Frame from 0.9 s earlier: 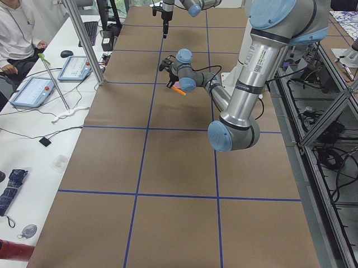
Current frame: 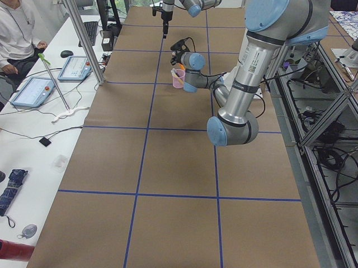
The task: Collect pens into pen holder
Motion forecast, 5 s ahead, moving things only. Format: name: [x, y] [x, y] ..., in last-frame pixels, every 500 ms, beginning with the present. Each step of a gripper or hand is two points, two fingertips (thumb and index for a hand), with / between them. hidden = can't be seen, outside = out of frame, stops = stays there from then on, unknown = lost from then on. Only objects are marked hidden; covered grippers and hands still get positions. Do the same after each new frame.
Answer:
orange pen: [181, 66] [179, 74] [179, 75] [179, 75] hidden hidden hidden hidden [179, 78] stops
hand on the left: [16, 69]/[17, 73] [16, 69]/[17, 73] [16, 69]/[17, 73] [16, 61]/[17, 65] [14, 34]/[17, 35] [11, 6]/[16, 5] outside outside outside outside outside
robot's left gripper: [174, 57]/[176, 55] [171, 61]/[173, 60] [173, 61]/[175, 60] [172, 62]/[177, 58] [170, 64]/[180, 57] [169, 80]/[179, 73] [162, 95]/[172, 86] [154, 121]/[166, 111] [149, 148]/[160, 134] [159, 183]/[166, 165] [168, 200]/[174, 180]
robot's right gripper: [165, 39]/[164, 33] [165, 39]/[164, 33] [165, 39]/[164, 33] [165, 39]/[164, 33] [164, 39]/[164, 33] [164, 33]/[162, 27] [168, 23]/[165, 17] [177, 9]/[174, 4] [183, 3]/outside [183, 3]/outside [184, 4]/outside

